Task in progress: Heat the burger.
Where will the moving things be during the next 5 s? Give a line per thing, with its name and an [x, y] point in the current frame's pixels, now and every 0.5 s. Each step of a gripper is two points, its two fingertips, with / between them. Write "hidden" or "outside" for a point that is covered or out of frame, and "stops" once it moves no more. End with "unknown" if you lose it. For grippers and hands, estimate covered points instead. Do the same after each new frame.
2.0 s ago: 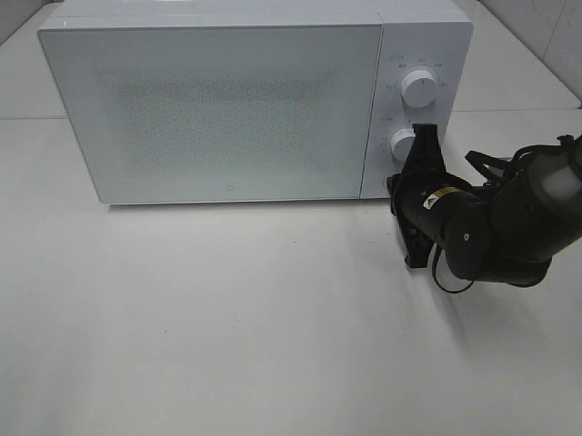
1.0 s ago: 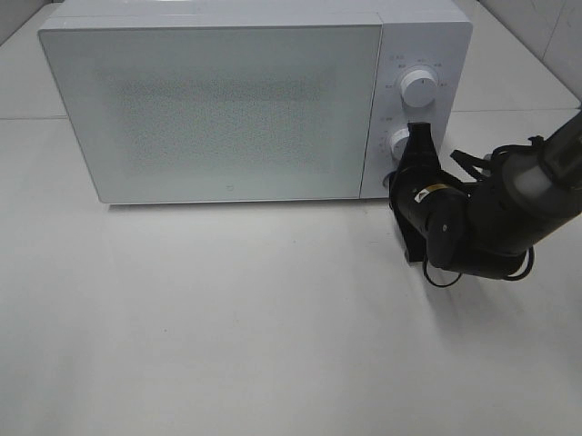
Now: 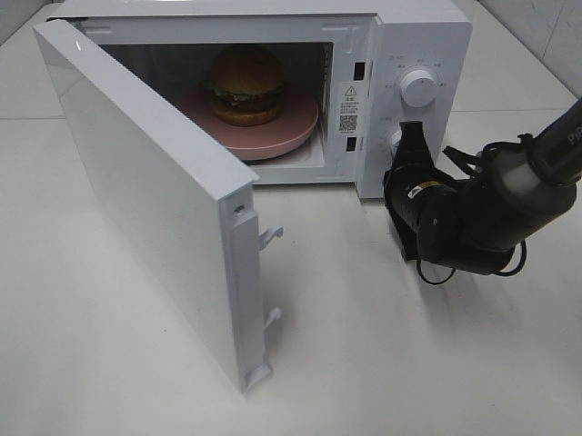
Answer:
white microwave door: [153, 193] [140, 200] [133, 204] stops
black robot gripper: [393, 176]/[393, 182] [389, 175]/[389, 181] [386, 177]/[386, 183] [381, 183]/[382, 189] [374, 143]/[384, 191] [383, 161]/[409, 207] [396, 173]/[427, 196] [408, 167]/[437, 165] [415, 142]/[447, 171] [415, 132]/[440, 172] [415, 127]/[428, 169]

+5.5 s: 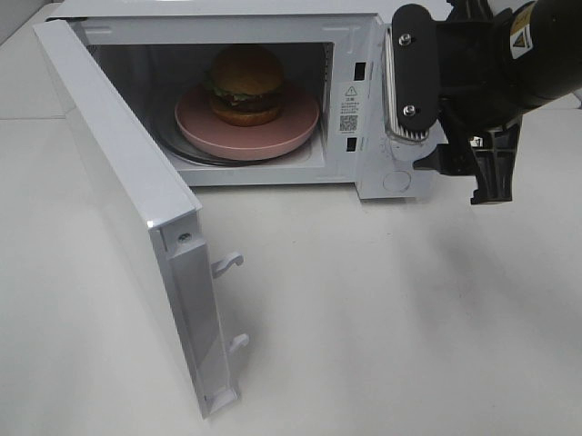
black robot gripper: [415, 123]/[416, 165] [400, 136]/[400, 190] [358, 144]/[357, 202] [314, 136]/[314, 193] [293, 129]/[293, 184] [277, 124]/[277, 179] [262, 120]/[261, 174] [250, 117]/[249, 170] [255, 123]/[254, 174] [256, 129]/[254, 179] [260, 126]/[258, 174]

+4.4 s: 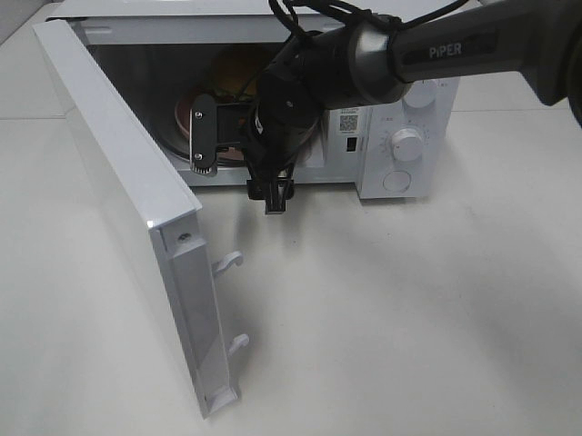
pink plate: [247, 120] [247, 120] [247, 120] [247, 120] [247, 120] [249, 121] [250, 124] [250, 128] [247, 135] [244, 141] [243, 143]
burger with lettuce: [246, 85] [246, 85] [246, 85] [246, 85] [246, 85] [247, 87] [250, 90] [249, 93] [246, 97] [242, 101] [240, 101]
black robot gripper: [255, 130]/[254, 180] [259, 127]/[258, 175] [263, 127]/[261, 171] [265, 130]/[264, 168] [267, 133]/[266, 165] [267, 140]/[267, 162] [266, 148]/[266, 160] [264, 150]/[264, 160] [265, 157]/[266, 168] [267, 164]/[268, 175] [270, 168]/[272, 179]

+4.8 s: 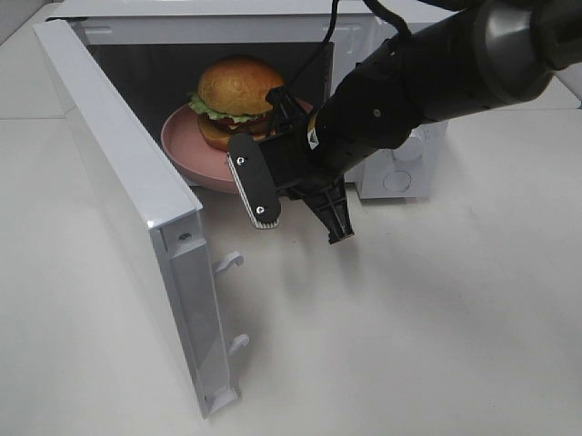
pink plate: [243, 144] [243, 140] [246, 140] [271, 156] [309, 159] [361, 171] [416, 186] [476, 191] [538, 188] [580, 184] hidden
burger with lettuce: [240, 104] [241, 98] [244, 97] [267, 111] [308, 111] [356, 118] [406, 127] [467, 130] [533, 130] [578, 132] hidden
black robot gripper: [267, 169]/[269, 180] [275, 166]/[276, 177] [283, 166]/[285, 177] [311, 182]/[313, 193] [354, 188]/[356, 199] [408, 212]/[413, 228] [466, 242]/[474, 262] [520, 249]/[528, 277] [562, 243]/[567, 277] outside outside

